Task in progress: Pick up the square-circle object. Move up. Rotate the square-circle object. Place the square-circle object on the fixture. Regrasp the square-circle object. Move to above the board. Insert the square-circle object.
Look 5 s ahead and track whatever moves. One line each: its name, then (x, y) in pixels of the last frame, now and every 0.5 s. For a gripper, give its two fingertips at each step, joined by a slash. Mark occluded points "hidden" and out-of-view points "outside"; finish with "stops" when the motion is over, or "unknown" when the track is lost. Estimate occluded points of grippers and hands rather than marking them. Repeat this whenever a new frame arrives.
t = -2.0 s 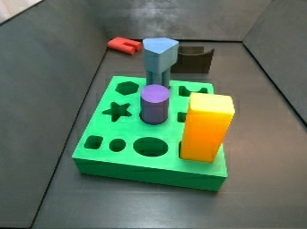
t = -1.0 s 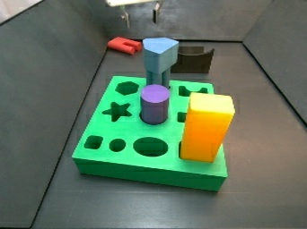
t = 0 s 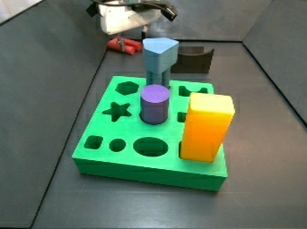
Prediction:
red square-circle peg: (124, 45) (124, 45) (126, 45) (127, 44) (129, 39) (130, 33) (131, 27) (133, 25) (136, 24) (137, 23) (140, 24)
gripper: (144, 43)/(125, 50) (142, 46)/(125, 54) (137, 47)/(129, 51) (137, 47)/(129, 51) (138, 45)/(131, 49) (138, 35)/(130, 38) (143, 31)/(135, 35) (144, 28)/(133, 32) stops

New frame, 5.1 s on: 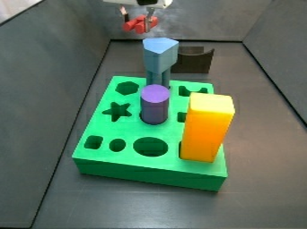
red square-circle peg: (141, 24) (144, 25) (146, 26) (147, 27) (146, 28) (145, 28) (143, 30) (141, 31) (137, 32) (136, 41) (137, 52)
gripper: (144, 31)/(133, 29) (143, 32)/(134, 29) (141, 32)/(136, 28) (139, 32)/(138, 28) (137, 32)/(140, 28) (135, 32)/(142, 28) (133, 32)/(143, 28) (133, 31)/(144, 29) (132, 30)/(145, 30) (132, 39)/(144, 39) (132, 50)/(144, 50)

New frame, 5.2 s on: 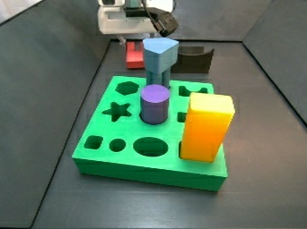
gripper: (133, 53)/(144, 53) (133, 58)/(144, 58) (127, 58)/(152, 57) (126, 46)/(152, 44) (125, 31)/(152, 30) (125, 35)/(151, 30) (127, 37)/(148, 29) (131, 38)/(144, 28) (136, 38)/(140, 27) (141, 38)/(136, 28) (145, 37)/(131, 29)

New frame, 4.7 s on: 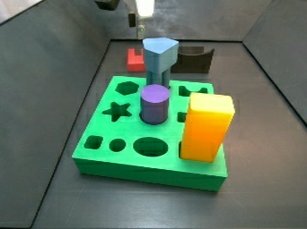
red square-circle peg: (138, 61) (138, 61) (138, 61) (138, 61) (138, 61) (138, 61) (138, 61) (138, 58) (136, 49) (136, 34) (136, 20)
gripper: (142, 38)/(134, 28) (147, 37)/(130, 29) (150, 35)/(127, 30) (151, 33)/(125, 32) (151, 34)/(124, 34) (151, 47)/(125, 46) (150, 56)/(126, 55) (144, 59)/(133, 59) (144, 47)/(133, 47) (145, 34)/(133, 34) (145, 18)/(132, 19)

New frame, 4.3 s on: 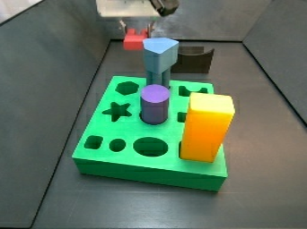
red square-circle peg: (136, 40) (136, 26) (136, 12) (139, 1) (154, 1) (168, 1) (177, 1) (182, 0) (190, 0) (190, 16) (191, 35)
gripper: (145, 39)/(133, 39) (145, 25)/(133, 25) (144, 8)/(131, 9) (151, 0)/(136, 1) (164, 1)/(148, 2) (178, 2)/(162, 3) (186, 5)/(171, 6) (189, 2)/(175, 2) (197, 3)/(183, 2) (196, 25)/(182, 25) (194, 46)/(182, 46)

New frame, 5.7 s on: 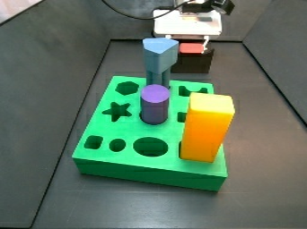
gripper: (200, 59)/(177, 59) (206, 45)/(178, 45) (210, 25)/(180, 26) (217, 8)/(183, 6) (220, 2)/outside (218, 2)/outside outside outside outside (210, 6)/(177, 5) (204, 31)/(175, 31)

